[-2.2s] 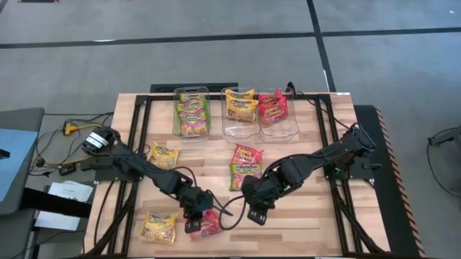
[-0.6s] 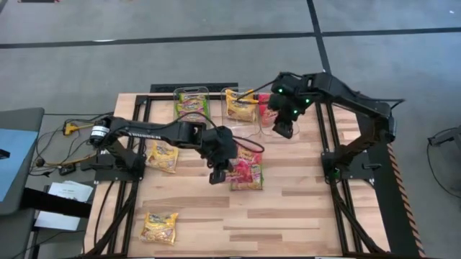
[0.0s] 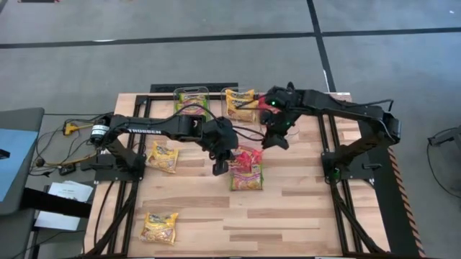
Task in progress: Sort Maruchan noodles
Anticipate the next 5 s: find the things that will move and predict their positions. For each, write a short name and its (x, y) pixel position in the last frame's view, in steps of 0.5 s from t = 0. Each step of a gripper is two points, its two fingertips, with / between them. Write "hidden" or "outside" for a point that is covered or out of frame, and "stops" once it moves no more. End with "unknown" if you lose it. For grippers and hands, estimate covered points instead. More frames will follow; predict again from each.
red ramen packet: (238, 162) (237, 162) (236, 163) (234, 166) (230, 170) (219, 171) stops
robot's left gripper: (234, 159)/(234, 159) (233, 159)/(233, 159) (233, 159)/(233, 159) (233, 159)/(233, 159) (232, 157)/(232, 157) (217, 162)/(217, 162) (205, 168)/(205, 168) (207, 176)/(207, 176) (205, 178)/(205, 178) (209, 175)/(209, 175) (206, 168)/(206, 168)
robot's right gripper: (262, 148)/(261, 144) (252, 148)/(250, 142) (244, 154)/(242, 144) (238, 163)/(236, 153) (235, 168)/(235, 162) (233, 174)/(233, 170) (231, 173)/(231, 165) (226, 168)/(229, 162) (223, 171)/(228, 166) (222, 171)/(223, 169) (222, 170)/(222, 170)

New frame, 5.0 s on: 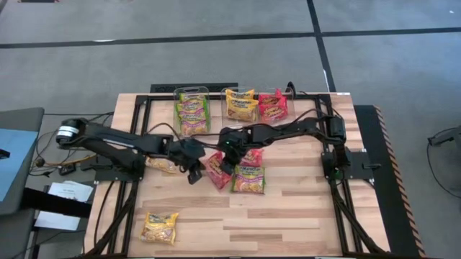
red ramen packet: (218, 170) (231, 148) (250, 128) (274, 113) (277, 115) (276, 119) (276, 122) stops
robot's left gripper: (206, 168)/(206, 168) (203, 158)/(203, 158) (202, 157)/(202, 157) (201, 157)/(201, 157) (201, 157)/(201, 157) (200, 156)/(200, 156) (198, 157)/(198, 157) (192, 151)/(193, 153) (178, 142)/(183, 148) (166, 146)/(169, 154) (164, 148)/(167, 155)
robot's right gripper: (222, 170)/(222, 170) (231, 157)/(231, 157) (254, 133)/(254, 133) (279, 112)/(279, 112) (285, 115)/(285, 115) (281, 119)/(281, 118) (282, 118)/(282, 113) (287, 115)/(288, 106) (286, 118)/(287, 109) stops

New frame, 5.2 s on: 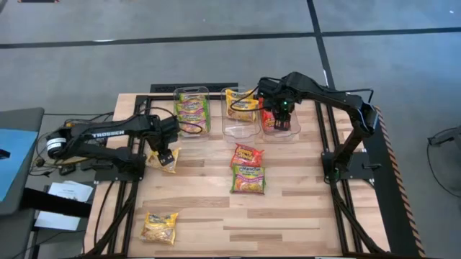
yellow ramen packet: (163, 158) (164, 158) (166, 160) (168, 161) (178, 154) (195, 145) (201, 145) (204, 145) (205, 144) (205, 141) (205, 139)
robot's left gripper: (164, 150)/(168, 157) (166, 152)/(170, 159) (169, 160)/(170, 162) (168, 157)/(168, 157) (176, 151)/(176, 151) (192, 142)/(192, 142) (199, 139)/(199, 139) (203, 139)/(203, 139) (205, 137)/(205, 137) stops
robot's right gripper: (283, 118)/(285, 110) (281, 120)/(283, 111) (281, 120)/(283, 111) (281, 120)/(283, 111) (281, 120)/(283, 111) (262, 136)/(264, 130) (239, 147)/(238, 140) (219, 135)/(220, 126) (214, 141)/(217, 133) (208, 143)/(212, 136) (208, 140)/(208, 140)

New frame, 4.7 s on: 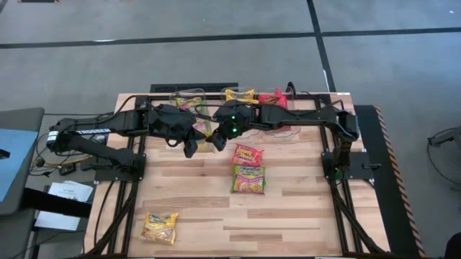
yellow ramen packet: (205, 140) (205, 139) (220, 120) (234, 106) (237, 111) (235, 116) (236, 119) stops
robot's left gripper: (206, 136)/(206, 136) (207, 134)/(207, 134) (204, 131)/(204, 131) (198, 140)/(198, 140) (198, 143)/(198, 143) (196, 144)/(196, 144) (196, 144)/(196, 144) (196, 146)/(196, 146) (195, 156)/(195, 156) (187, 158)/(187, 158) (183, 158)/(183, 158)
robot's right gripper: (206, 141)/(210, 135) (209, 139)/(209, 139) (222, 124)/(222, 124) (242, 103)/(242, 103) (244, 109)/(245, 108) (242, 115)/(243, 114) (245, 116)/(248, 112) (246, 114)/(250, 109) (248, 131)/(251, 124) (259, 162)/(262, 154) (264, 183)/(269, 175)

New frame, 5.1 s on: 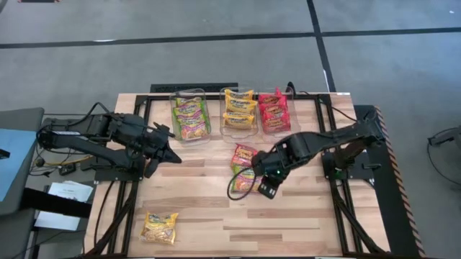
robot's left gripper: (182, 161)/(182, 161) (179, 164)/(179, 164) (178, 164)/(178, 164) (178, 162)/(178, 162) (180, 160)/(180, 160) (181, 153)/(181, 153) (182, 152)/(182, 152) (186, 152)/(186, 153) (186, 124)/(188, 130) stops
robot's right gripper: (265, 186)/(270, 178) (266, 197)/(269, 189) (262, 189)/(268, 178) (266, 187)/(271, 177) (262, 180)/(266, 171) (262, 173)/(264, 165) (255, 171)/(257, 163) (256, 172)/(258, 164) (255, 173)/(256, 164) (256, 178)/(258, 170) (257, 177)/(257, 177)

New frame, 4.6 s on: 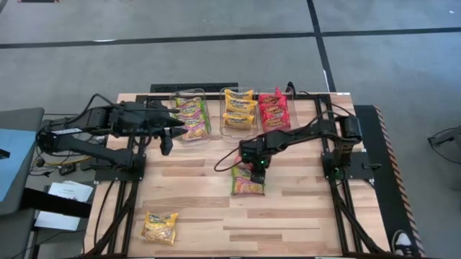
green and pink ramen packet: (249, 181) (249, 184) (251, 181) (246, 171) (236, 160) (227, 148) (224, 149) (223, 149) (223, 143) stops
robot's left gripper: (186, 123)/(188, 130) (185, 123)/(187, 130) (185, 123)/(187, 130) (184, 117)/(187, 124) (187, 118)/(190, 127) (197, 126)/(198, 135) (205, 133)/(205, 141) (209, 136)/(208, 145) (209, 133)/(209, 141) (209, 134)/(209, 142) (216, 132)/(216, 141)
robot's right gripper: (256, 177)/(258, 171) (257, 178)/(257, 177) (258, 175)/(258, 175) (253, 164)/(253, 164) (242, 154)/(242, 154) (237, 143)/(237, 143) (234, 142)/(234, 142) (232, 142)/(232, 142) (231, 136)/(231, 136) (227, 131)/(227, 131) (229, 131)/(229, 131)

